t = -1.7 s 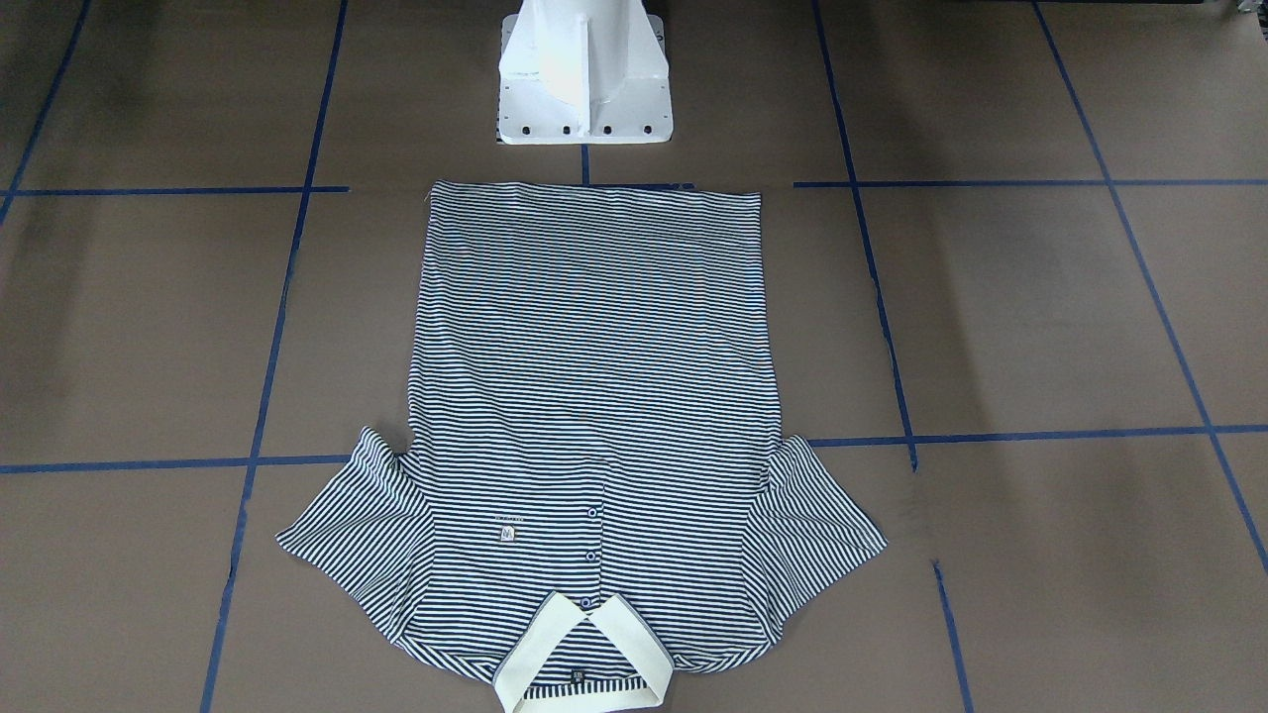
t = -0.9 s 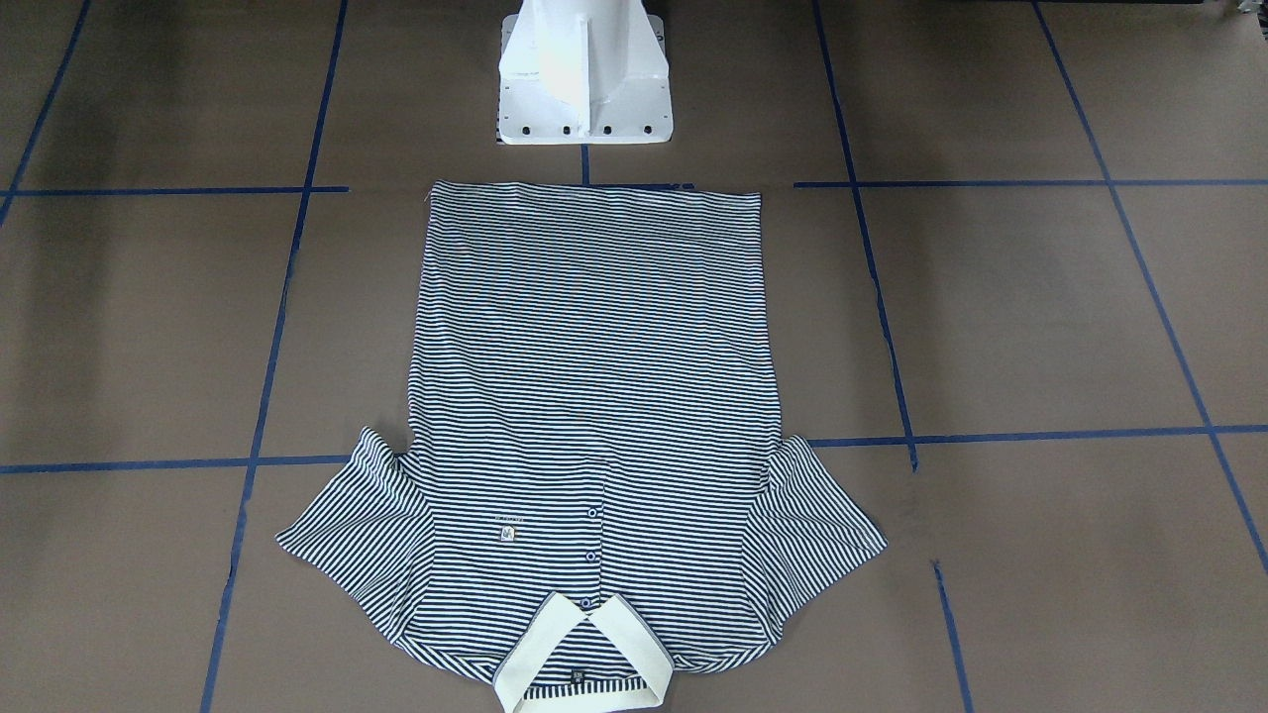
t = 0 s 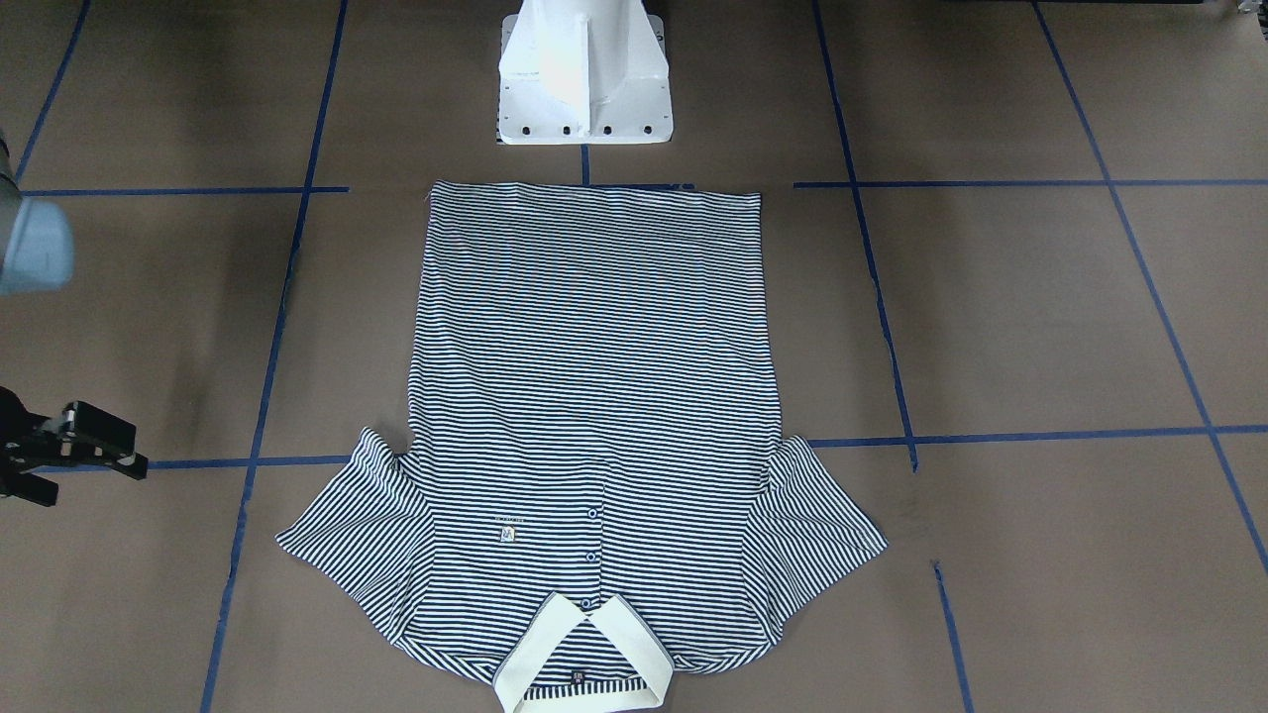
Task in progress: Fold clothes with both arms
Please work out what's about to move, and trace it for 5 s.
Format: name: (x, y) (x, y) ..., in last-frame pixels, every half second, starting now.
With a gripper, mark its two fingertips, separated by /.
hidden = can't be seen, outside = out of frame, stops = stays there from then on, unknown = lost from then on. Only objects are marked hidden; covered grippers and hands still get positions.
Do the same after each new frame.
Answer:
robot's left gripper: outside outside/(1194, 412) (1263, 440)/(1177, 418) (1262, 441)/(1176, 418) (1262, 441)/(1176, 419) (1261, 440)/(1175, 417) (1262, 437)/(1175, 413) (1264, 436)/(1175, 412) (1263, 435)/(1175, 410) (1217, 460)/(1127, 441) (971, 479)/(901, 486)
robot's right gripper: (141, 470)/(57, 496) (284, 516)/(204, 532) (329, 528)/(250, 541) (330, 531)/(256, 543) (320, 536)/(275, 544) (305, 540)/(303, 540) (351, 523)/(351, 523) (459, 523)/(458, 523) (506, 551)/(505, 551) (534, 539)/(481, 550) (507, 479)/(421, 482)

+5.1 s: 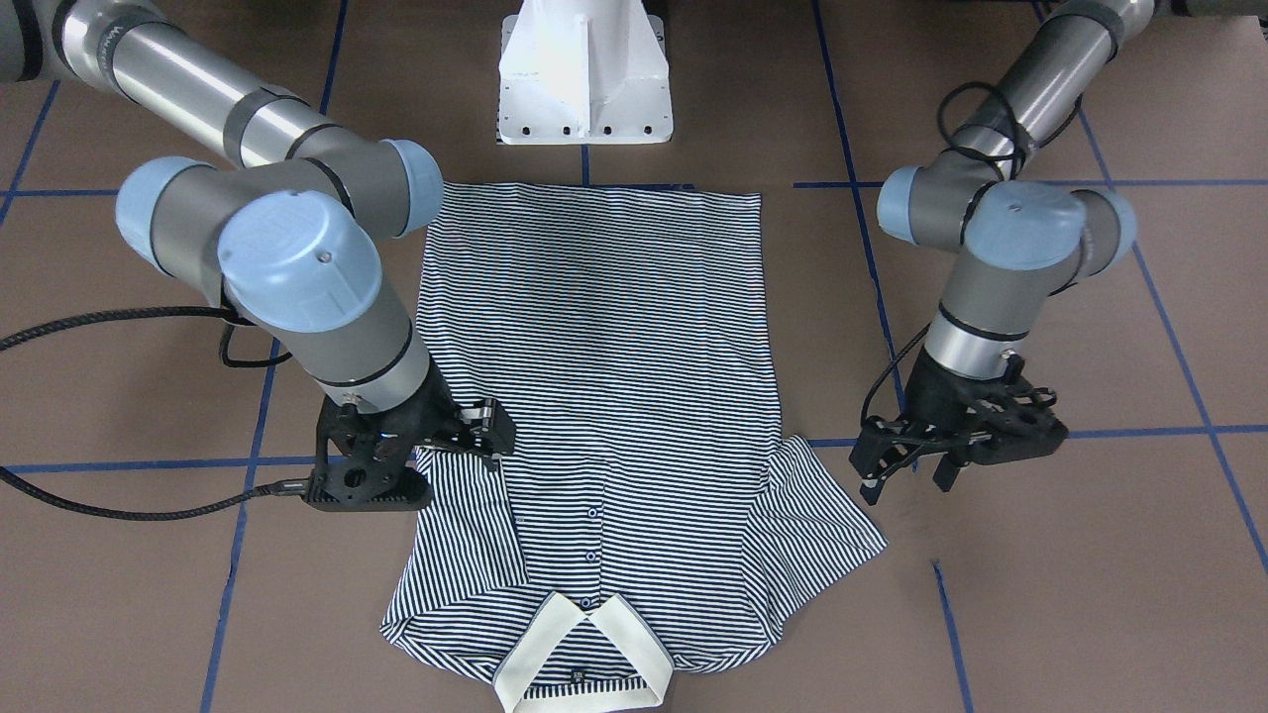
robot's left gripper: (942, 487)/(873, 497) (907, 515)/(842, 530) (896, 522)/(835, 538) (888, 528)/(836, 541) (874, 535)/(846, 541) (845, 533)/(843, 533) (771, 518)/(769, 519) (693, 520)/(692, 521) (674, 518)/(650, 524) (702, 472)/(632, 479) (780, 385)/(707, 385)
robot's right gripper: (494, 466)/(407, 467) (454, 444)/(366, 446) (452, 445)/(364, 446) (451, 445)/(363, 446) (448, 447)/(361, 447) (443, 448)/(356, 448) (429, 449)/(342, 449) (370, 457)/(285, 460) (351, 460)/(267, 464) (363, 444)/(281, 447) (410, 331)/(339, 328)

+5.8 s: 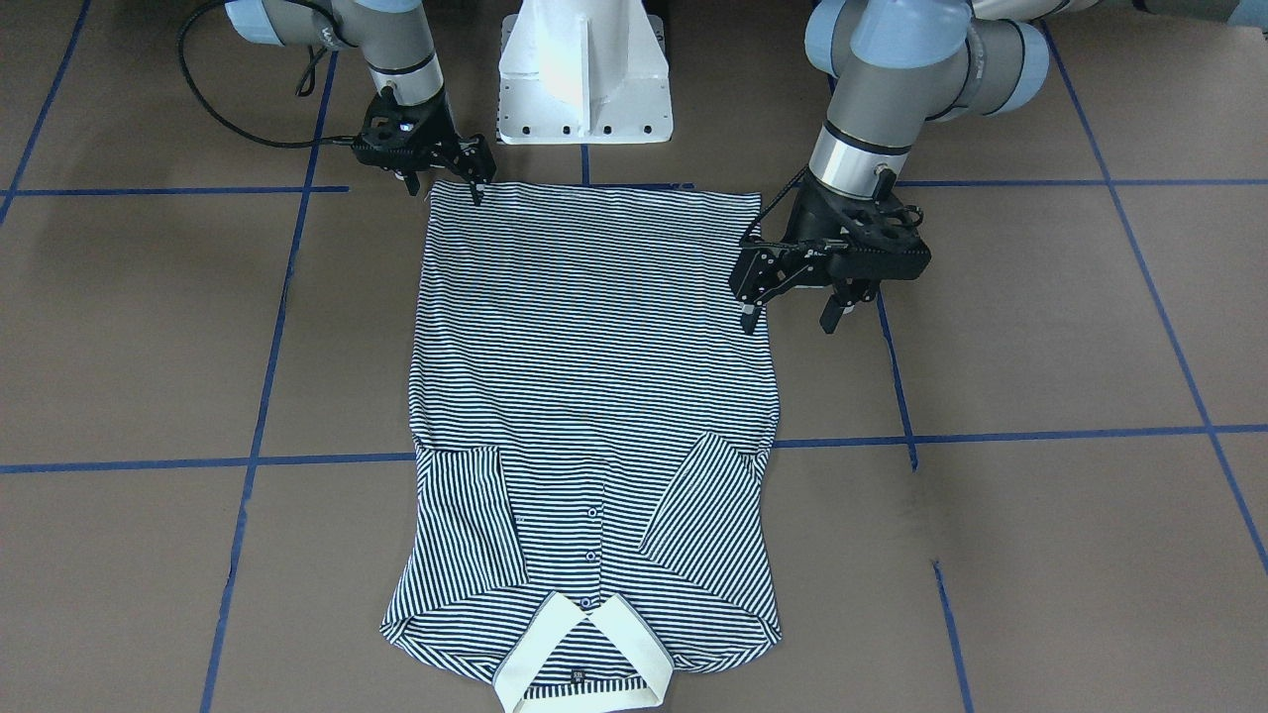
robot's left gripper: (821, 331)/(747, 331) (817, 330)/(743, 328) (816, 330)/(741, 328) (816, 330)/(741, 328) (817, 331)/(742, 329) (824, 316)/(753, 319) (797, 236)/(739, 248) (772, 193)/(722, 211) (768, 185)/(722, 203) (772, 188)/(729, 206) (772, 190)/(733, 208)
robot's right gripper: (479, 202)/(420, 195) (476, 196)/(418, 187) (470, 194)/(413, 185) (460, 196)/(420, 189) (443, 192)/(442, 192) stops

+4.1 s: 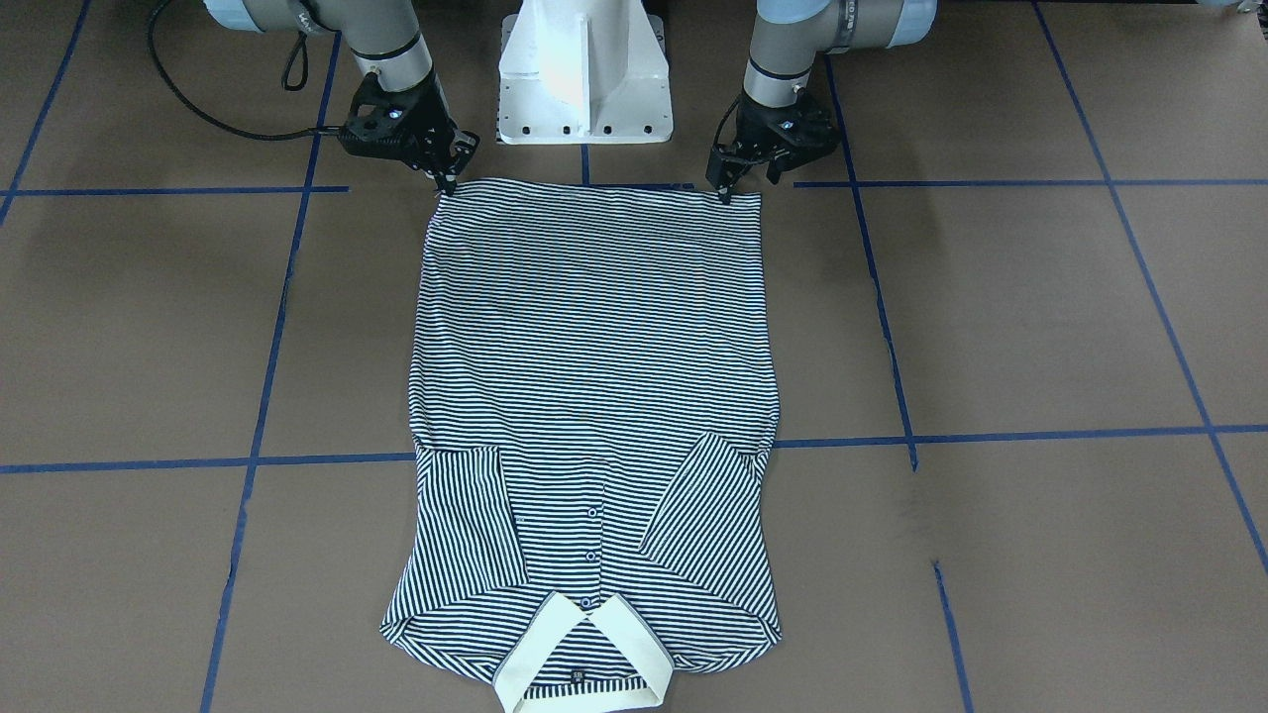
striped polo shirt: (588, 448) (588, 448) (588, 448) (588, 447) (588, 444) (586, 389) (584, 334) (583, 293) (585, 315) (587, 341) (589, 371)
robot's left gripper: (769, 185)/(724, 203) (773, 188)/(730, 207) (770, 192)/(733, 207) (746, 199)/(742, 200) (735, 192)/(735, 193) (737, 169)/(736, 169) (736, 78)/(735, 78) (722, 20)/(721, 20) (716, 40)/(716, 40) (746, 135)/(745, 135) (747, 230)/(746, 230)
robot's right gripper: (452, 192)/(451, 192) (451, 193)/(450, 193) (451, 191)/(450, 191) (449, 193)/(448, 193) (447, 192)/(445, 192) (442, 164)/(441, 164) (409, 93)/(408, 93) (403, 32)/(402, 32) (397, 113)/(396, 113) (399, 218)/(398, 219) (419, 317)/(417, 317)

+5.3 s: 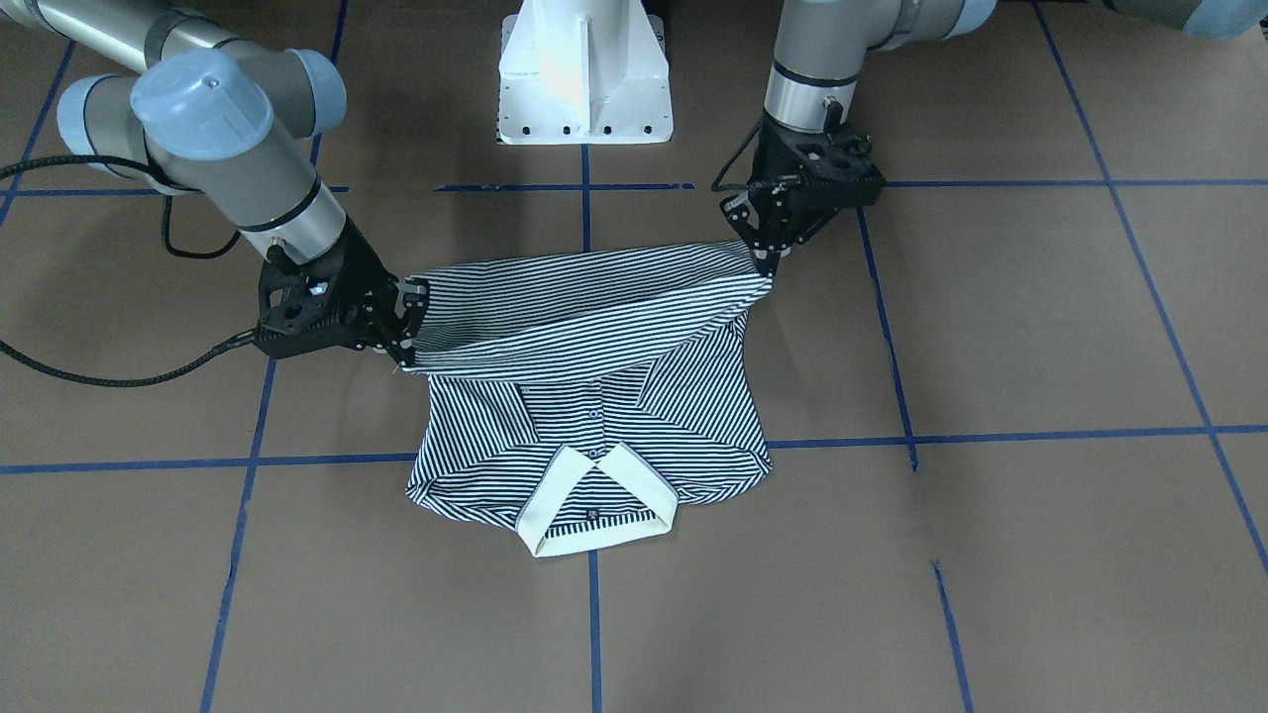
robot's left gripper: (766, 277)/(765, 277) (801, 374)/(800, 374) (811, 423)/(810, 423) (811, 429)/(810, 429) (790, 429)/(789, 429) (819, 430)/(779, 437) (839, 421)/(769, 434) (842, 414)/(772, 427) (831, 404)/(762, 418) stops
robot's right gripper: (411, 362)/(409, 363) (394, 444)/(393, 444) (399, 501)/(397, 502) (404, 511)/(403, 511) (412, 510)/(411, 511) (423, 507)/(382, 512) (426, 464)/(350, 473) (431, 355)/(362, 354) (448, 324)/(383, 320) (454, 320)/(391, 316) (452, 322)/(397, 318)

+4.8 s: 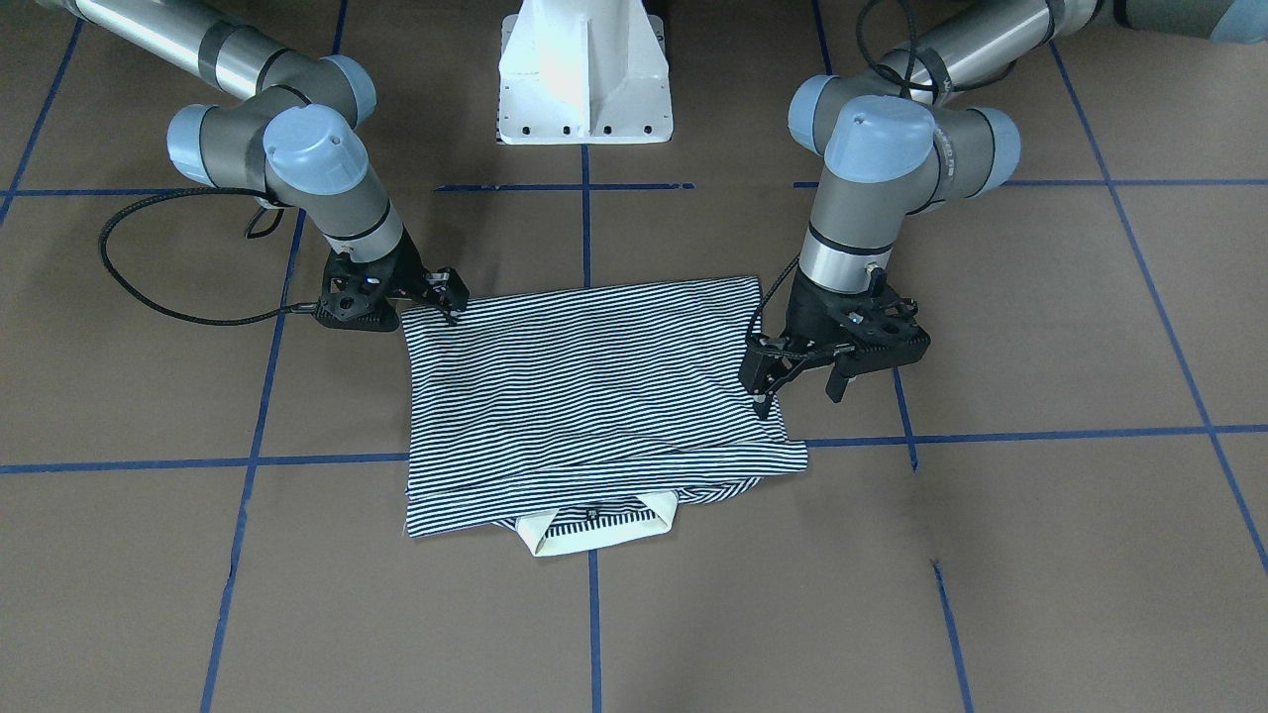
striped polo shirt: (590, 406) (571, 388) (551, 370) (528, 344) (487, 277) stops
robot's left gripper: (829, 401)/(761, 415) (835, 400)/(768, 414) (830, 398)/(763, 412) (818, 392)/(752, 406) (797, 381)/(732, 394) (765, 353)/(699, 361) (696, 273)/(639, 285) (695, 241)/(644, 261) (697, 234)/(647, 256) (690, 230)/(643, 250) (673, 232)/(648, 242)
robot's right gripper: (454, 322)/(392, 318) (437, 323)/(418, 321) (424, 307)/(421, 307) (390, 230)/(387, 230) (398, 141)/(395, 140) (421, 120)/(388, 115) (450, 160)/(385, 158) (451, 184)/(382, 187) stops

